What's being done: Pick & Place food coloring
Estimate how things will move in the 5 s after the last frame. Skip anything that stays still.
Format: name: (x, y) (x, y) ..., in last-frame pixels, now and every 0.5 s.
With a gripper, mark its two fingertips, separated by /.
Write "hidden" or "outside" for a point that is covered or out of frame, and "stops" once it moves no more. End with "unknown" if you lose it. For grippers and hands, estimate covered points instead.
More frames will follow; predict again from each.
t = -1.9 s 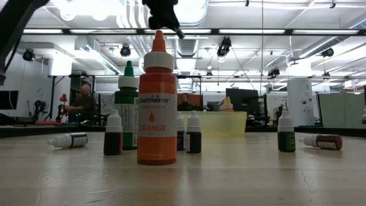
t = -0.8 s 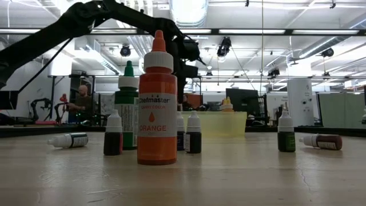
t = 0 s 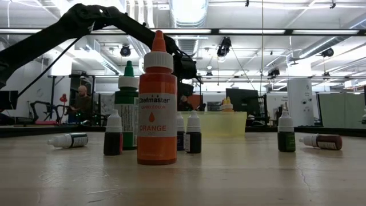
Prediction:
robot's left gripper: (171, 120)/(172, 120) (171, 121)/(172, 122) (171, 119)/(173, 119) (179, 87)/(181, 86) (179, 42)/(181, 40) (168, 28)/(170, 25) (169, 23)/(170, 18) (169, 22)/(170, 18) (167, 28)/(170, 22) (169, 22)/(171, 8) (153, 9)/outside
robot's right gripper: outside outside outside outside outside outside outside/(215, 8) (214, 5)/(216, 14) stops

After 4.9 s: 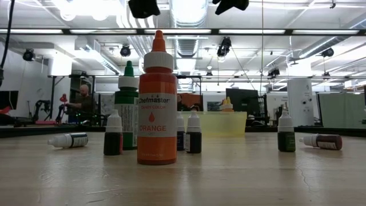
robot's left gripper: (156, 11)/outside (141, 24)/(133, 5) (141, 45)/(131, 28) (139, 52)/(124, 37) (141, 43)/(120, 25) (143, 63)/(122, 48) (146, 65)/(126, 51) (145, 83)/(126, 71) (142, 88)/(124, 78) (140, 87)/(122, 77) (143, 81)/(126, 69)
robot's right gripper: (214, 5)/(216, 14) (214, 5)/(216, 14) (214, 6)/(216, 14) (214, 6)/(216, 14) (215, 6)/(216, 14) (225, 5)/(226, 13) outside stops

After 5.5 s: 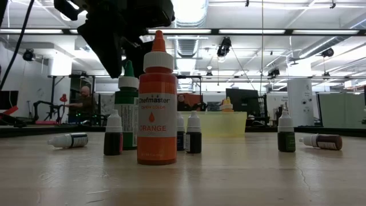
robot's left gripper: (138, 88)/(119, 77) (145, 81)/(128, 70) (157, 73)/(148, 63) (133, 96)/(123, 89) (115, 110)/(105, 104) (137, 109)/(129, 105) (142, 109)/(133, 106) (139, 113)/(130, 110) (138, 117)/(129, 115) (141, 116)/(132, 114) (142, 118)/(132, 116)

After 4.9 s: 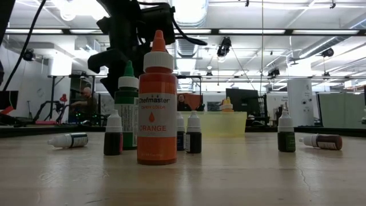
robot's left gripper: (141, 119)/(131, 116) (140, 122)/(130, 119) (139, 123)/(130, 121) (138, 124)/(130, 121) (136, 123)/(129, 120) (135, 123)/(130, 121) (134, 122)/(131, 121) (140, 111)/(139, 110) (168, 80)/(168, 80) (173, 87)/(174, 86) (176, 99)/(177, 99)

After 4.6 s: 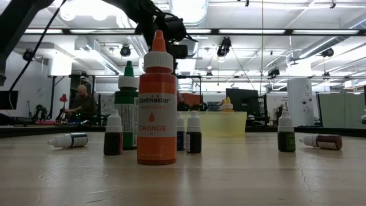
robot's left gripper: (175, 88)/(175, 88) (175, 102)/(176, 101) (172, 109)/(172, 109) (169, 115)/(169, 115) (169, 117)/(169, 117) (169, 120)/(169, 120) (168, 121)/(168, 121) (168, 121)/(169, 121) (168, 121)/(169, 121) (171, 110)/(171, 110) (175, 80)/(176, 78)

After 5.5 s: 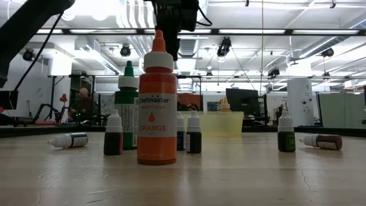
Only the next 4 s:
robot's left gripper: (173, 57)/(173, 52) (165, 28)/(165, 22) (141, 25)/(141, 19) (105, 25)/(103, 16) (74, 20)/(71, 10) (48, 8)/outside (48, 26)/(50, 19) (93, 52)/(94, 48) (112, 58)/(107, 56)

